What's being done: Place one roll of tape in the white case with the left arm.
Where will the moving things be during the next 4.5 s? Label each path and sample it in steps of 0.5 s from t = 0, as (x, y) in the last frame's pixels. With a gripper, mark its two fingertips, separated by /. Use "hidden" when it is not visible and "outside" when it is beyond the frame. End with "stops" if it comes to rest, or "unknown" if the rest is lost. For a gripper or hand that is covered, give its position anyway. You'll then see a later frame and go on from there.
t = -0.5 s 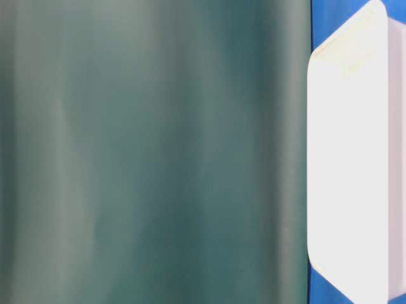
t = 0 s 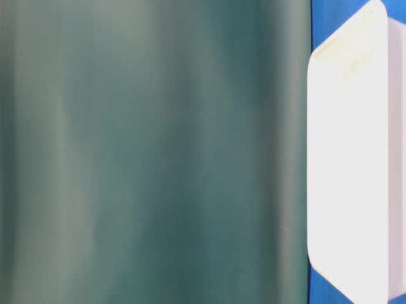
orange tape roll: hidden hidden hidden hidden hidden hidden hidden (347, 170) (363, 170) (363, 169)
black robot gripper: outside outside (405, 167)/(387, 151) outside outside outside outside (366, 162)/(356, 163) (377, 160)/(360, 161) (286, 188)/(278, 186)

